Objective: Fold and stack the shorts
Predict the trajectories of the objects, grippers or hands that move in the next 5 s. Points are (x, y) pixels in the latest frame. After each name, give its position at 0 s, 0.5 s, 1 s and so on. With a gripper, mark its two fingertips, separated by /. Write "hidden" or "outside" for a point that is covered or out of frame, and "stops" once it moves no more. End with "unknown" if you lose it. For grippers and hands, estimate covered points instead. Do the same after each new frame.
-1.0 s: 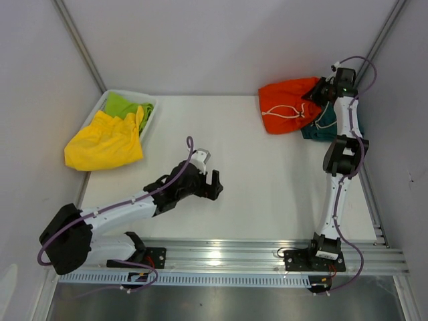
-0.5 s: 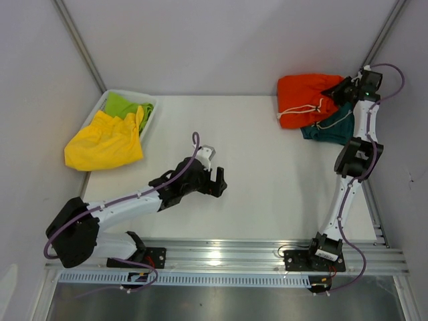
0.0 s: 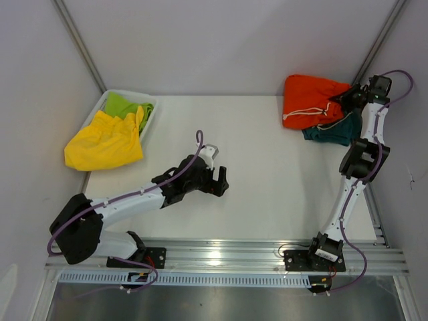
orange shorts: (312, 102) (316, 103) (320, 105) (322, 105) (322, 104) (323, 106) (325, 112) (326, 115) (330, 114) (332, 114) (328, 114)
robot's right gripper: (331, 101)/(331, 102) (336, 107)/(337, 108) (339, 108)/(339, 109) (342, 109)/(343, 110) (342, 107)/(342, 108) (339, 115)/(339, 116) (340, 126)/(340, 127) (341, 129)/(340, 130) (342, 132)/(341, 133) (339, 130)/(338, 131) (333, 130)/(332, 131)

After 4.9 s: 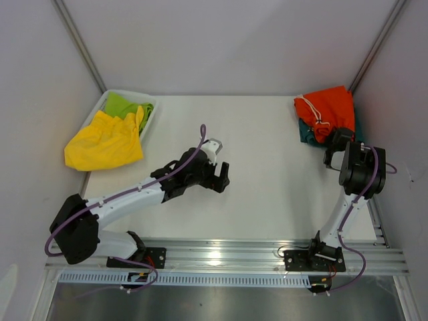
robot's left gripper: (209, 172)/(228, 182) (208, 172)/(228, 182) (207, 170)/(227, 180) (207, 171)/(226, 181) (207, 171)/(226, 180) (206, 169)/(225, 179) (205, 170)/(225, 180) (198, 163)/(218, 172) (184, 170)/(205, 175) (169, 174)/(190, 177) (162, 179)/(182, 182)
robot's right gripper: (334, 129)/(334, 130) (334, 128)/(331, 134) (348, 122)/(341, 141) (359, 109)/(358, 121) (333, 97)/(333, 97) (331, 101)/(331, 101) (333, 99)/(333, 99) (335, 85)/(334, 96) (314, 105)/(321, 116) (297, 148)/(313, 153) (296, 169)/(314, 173)

